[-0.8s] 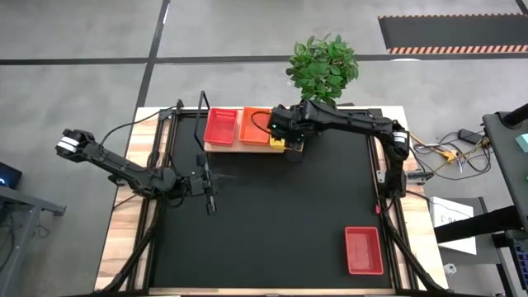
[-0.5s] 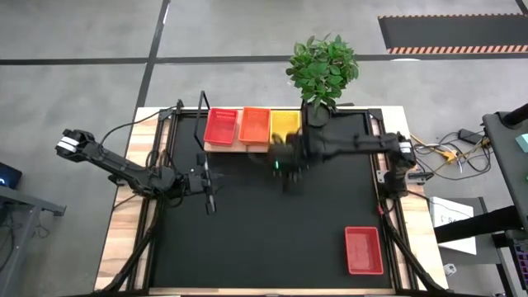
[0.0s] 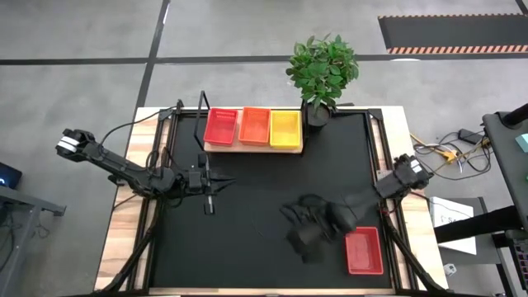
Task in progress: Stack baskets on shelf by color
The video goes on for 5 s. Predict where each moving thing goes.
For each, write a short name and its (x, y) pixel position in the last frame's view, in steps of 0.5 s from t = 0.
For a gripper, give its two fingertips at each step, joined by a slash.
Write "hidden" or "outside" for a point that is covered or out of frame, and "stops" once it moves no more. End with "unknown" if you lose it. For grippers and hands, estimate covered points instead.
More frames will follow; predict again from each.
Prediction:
red plastic basket: (363, 250) (363, 250) (363, 249) (364, 247) (325, 229) (274, 183) (252, 156) (237, 134) (226, 121) (223, 124) (222, 127)
left gripper: (236, 179)/(236, 181) (237, 181)/(237, 182) (236, 181)/(236, 183) (236, 181)/(236, 183) (224, 170)/(225, 172) (209, 158)/(210, 160) (205, 155)/(206, 157) stops
right gripper: (280, 210)/(291, 201) (351, 276)/(357, 262) (356, 272)/(360, 264) (361, 269)/(362, 266) (321, 248)/(323, 246) (277, 202)/(279, 200) (255, 175)/(257, 172) (238, 153)/(240, 151) (225, 141)/(227, 139) (221, 144)/(223, 140) (217, 149)/(219, 138)

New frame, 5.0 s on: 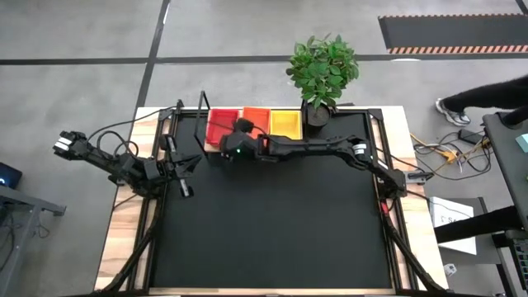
left gripper: (202, 154)/(203, 156) (208, 203)/(207, 205) (204, 207)/(203, 209) (200, 201)/(199, 203) (200, 196)/(200, 198) (203, 200)/(203, 201) (206, 201)/(205, 203) stops
right gripper: (217, 149)/(219, 138) (251, 182)/(254, 171) (293, 182)/(295, 176) (330, 175)/(330, 173) (339, 169)/(339, 167) (334, 174)/(334, 172) stops

